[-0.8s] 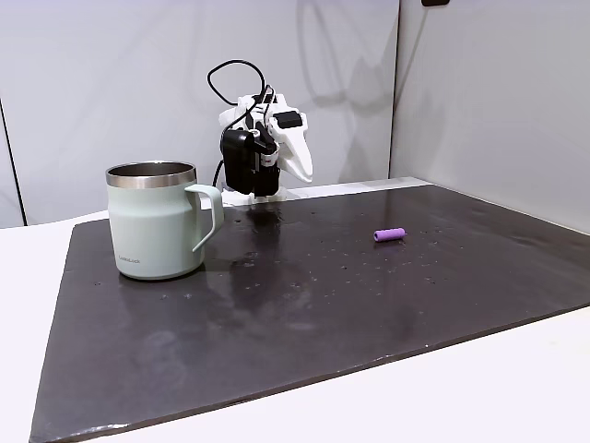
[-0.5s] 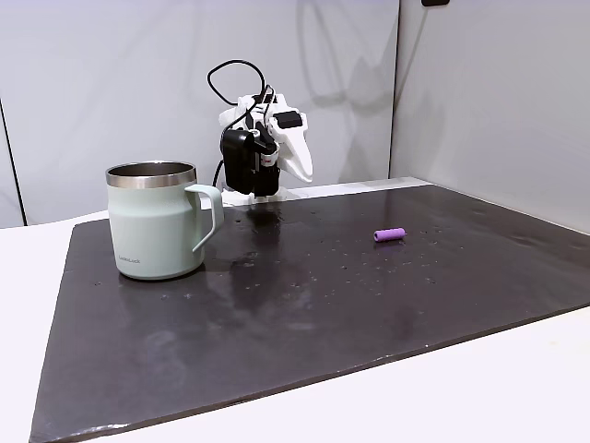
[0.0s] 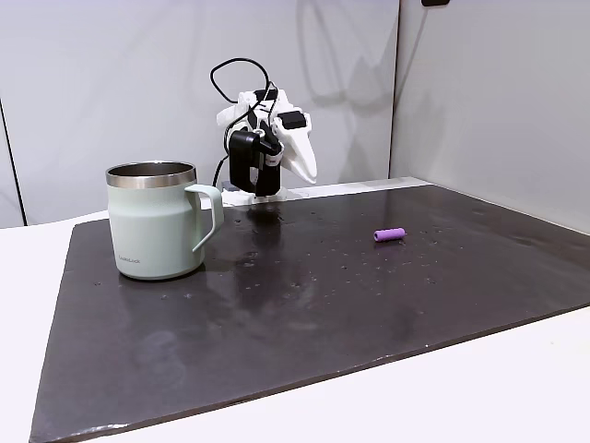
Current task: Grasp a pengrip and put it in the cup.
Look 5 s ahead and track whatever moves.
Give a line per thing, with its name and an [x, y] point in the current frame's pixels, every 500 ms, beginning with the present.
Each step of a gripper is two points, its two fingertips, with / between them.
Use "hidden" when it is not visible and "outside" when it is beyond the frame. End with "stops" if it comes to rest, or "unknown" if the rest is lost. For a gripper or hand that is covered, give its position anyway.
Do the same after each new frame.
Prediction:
purple pen grip: [389, 234] [389, 234] [389, 234] [389, 234] [389, 234] [389, 234] [389, 231] [386, 215] [378, 137] [300, 118] [214, 113]
white robot gripper: [314, 180]/[312, 183] [342, 178]/[335, 179] [370, 176]/[359, 176] [397, 174]/[383, 173] [399, 210]/[384, 202] [399, 239]/[385, 227] [393, 242]/[382, 231] [384, 221]/[380, 212] [376, 141]/[371, 135] [295, 121]/[295, 117] [206, 116]/[212, 111]

